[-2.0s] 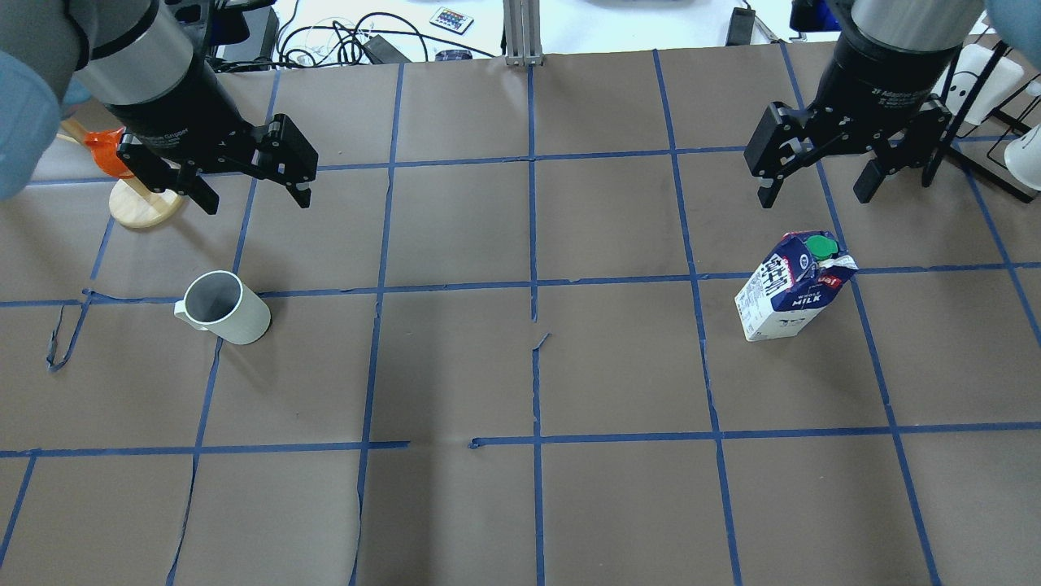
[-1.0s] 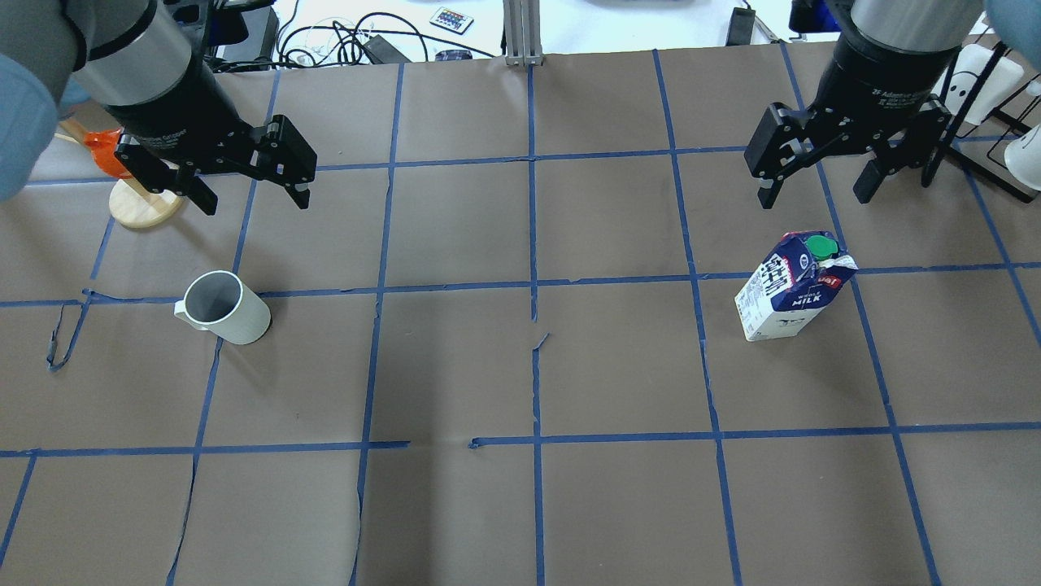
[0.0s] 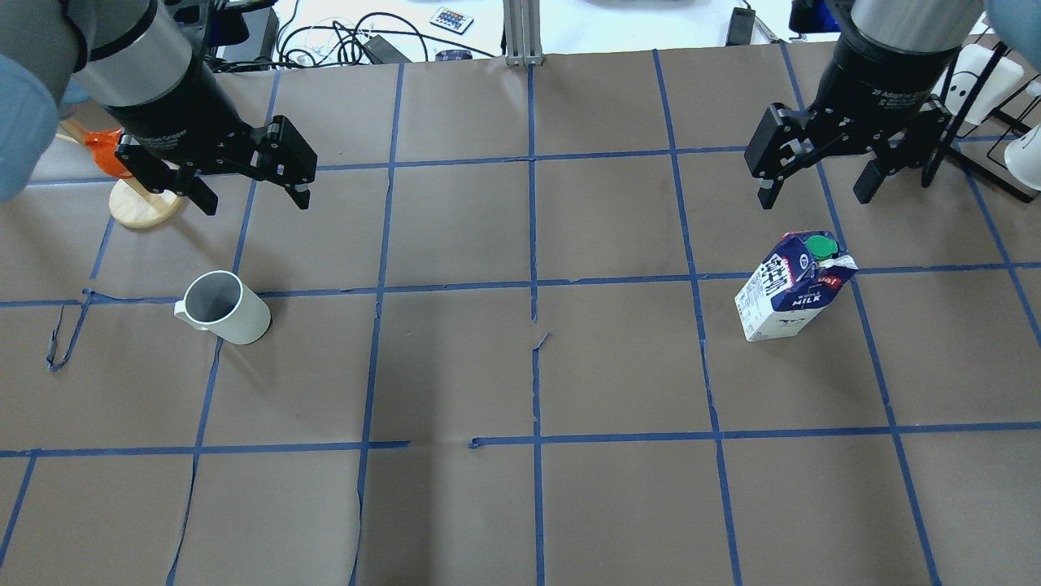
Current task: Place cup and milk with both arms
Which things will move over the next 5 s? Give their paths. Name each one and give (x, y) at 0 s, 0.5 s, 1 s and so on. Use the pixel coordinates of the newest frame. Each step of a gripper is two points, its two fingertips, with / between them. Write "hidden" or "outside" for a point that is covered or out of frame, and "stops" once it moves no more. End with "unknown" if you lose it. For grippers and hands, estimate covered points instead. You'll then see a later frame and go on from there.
white mug: (224, 308) (224, 308) (224, 308) (224, 308) (224, 308) (224, 308) (224, 308) (225, 307) (231, 298) (261, 281) (336, 264)
robot's left gripper: (219, 208)/(303, 202) (219, 208)/(303, 202) (218, 209)/(303, 202) (212, 209)/(296, 201) (186, 228)/(266, 215) (178, 269)/(247, 263) (208, 287)/(265, 292) (226, 294)/(267, 300) (247, 294)/(249, 295) (270, 267)/(273, 267) (366, 249)/(369, 249)
robot's right gripper: (765, 205)/(853, 201) (765, 205)/(853, 201) (765, 205)/(853, 201) (765, 205)/(852, 201) (765, 205)/(853, 201) (766, 205)/(854, 201) (779, 207)/(868, 200) (804, 204)/(892, 195) (836, 196)/(925, 191) (833, 191)/(919, 186) (816, 200)/(894, 191)

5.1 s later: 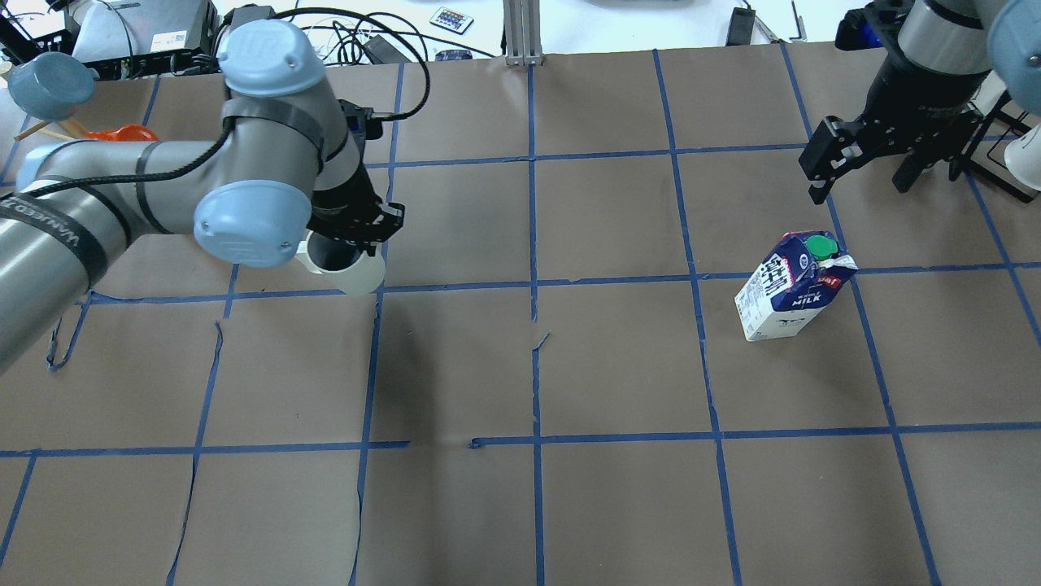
white mug: (343, 262) (448, 303) (514, 348) (532, 365) stops
blue and white milk carton: (792, 288) (792, 288) (792, 288) (793, 288) (797, 287) (792, 262) (768, 251) (671, 297) (636, 321) (602, 336) (600, 339)
robot's left gripper: (377, 251)/(380, 251) (467, 284)/(470, 284) (545, 339)/(548, 339) (551, 353)/(572, 350) (502, 292)/(567, 283) (391, 212)/(466, 209) (277, 196)/(361, 189) (233, 195)/(317, 188) (220, 193)/(303, 184) stops
robot's right gripper: (815, 202)/(892, 192) (797, 233)/(866, 221) (783, 256)/(851, 248) (783, 263)/(846, 256) (796, 262)/(828, 258) (795, 237)/(823, 235) (736, 229)/(765, 231) (655, 269)/(684, 269) (613, 305)/(642, 304) (592, 312)/(621, 312) (591, 315)/(622, 315)

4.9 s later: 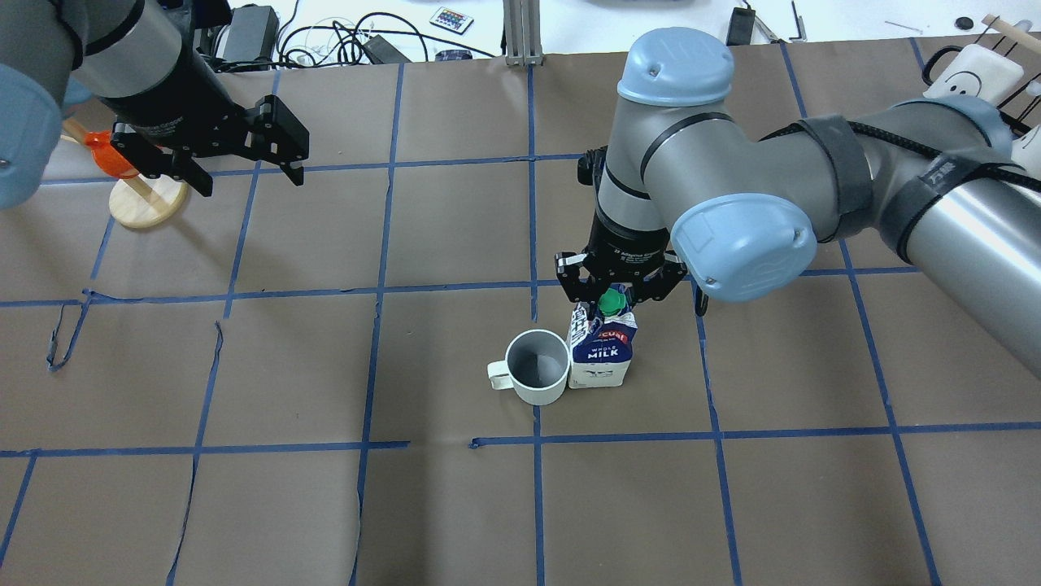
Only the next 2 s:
robot's right gripper: (591, 315)/(620, 315) (579, 298)/(649, 297) (626, 218)/(704, 218) (696, 186)/(781, 185) (745, 187)/(833, 189)

